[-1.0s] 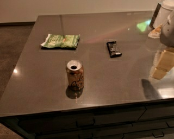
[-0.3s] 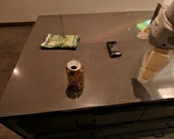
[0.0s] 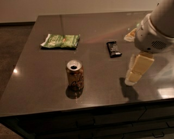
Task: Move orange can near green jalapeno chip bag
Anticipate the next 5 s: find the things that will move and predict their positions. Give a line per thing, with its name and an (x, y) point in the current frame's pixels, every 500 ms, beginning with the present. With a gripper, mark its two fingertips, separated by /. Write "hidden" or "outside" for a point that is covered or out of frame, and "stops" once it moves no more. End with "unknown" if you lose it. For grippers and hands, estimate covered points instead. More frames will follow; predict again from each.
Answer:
orange soda can: (75, 75) (75, 75) (75, 75) (75, 75) (75, 75) (75, 75) (75, 75) (75, 69) (76, 57) (74, 48) (74, 44)
robot gripper with tan fingers: (129, 84)/(125, 39) (109, 89)/(107, 45) (97, 91)/(96, 48) (87, 91)/(90, 50) (77, 91)/(84, 52) (74, 86)/(80, 57) (70, 82)/(76, 61) (70, 75)/(76, 55) (70, 62)/(77, 45) (69, 52)/(75, 36) (69, 47)/(75, 33)

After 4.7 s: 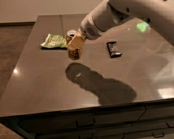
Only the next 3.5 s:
robot gripper with tan fingers: (69, 49)/(75, 33) (69, 47)/(75, 33) (69, 46)/(75, 34) (69, 47)/(74, 34) (68, 47)/(74, 35) (68, 47)/(73, 35) (66, 49)/(73, 34) (64, 51)/(73, 32)

